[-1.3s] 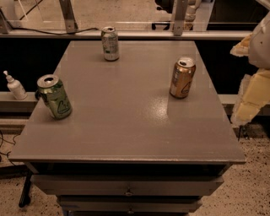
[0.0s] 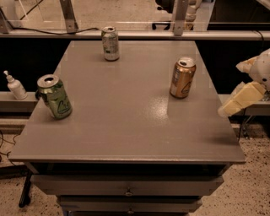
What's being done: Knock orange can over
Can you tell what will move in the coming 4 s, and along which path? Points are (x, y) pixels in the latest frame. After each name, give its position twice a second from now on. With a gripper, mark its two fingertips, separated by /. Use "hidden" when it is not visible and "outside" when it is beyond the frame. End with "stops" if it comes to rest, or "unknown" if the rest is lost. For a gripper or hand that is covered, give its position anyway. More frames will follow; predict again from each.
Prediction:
orange can: (183, 78) (183, 78) (183, 78) (182, 78) (181, 78) (163, 87) (145, 95) (142, 91) (139, 86)
robot gripper: (221, 113)/(238, 67) (211, 106)/(230, 70) (195, 100)/(213, 69) (181, 93)/(195, 64) (170, 84)/(179, 59) (157, 80)/(168, 58) (144, 77)/(157, 58) (150, 87)/(162, 61) (159, 91)/(169, 57)

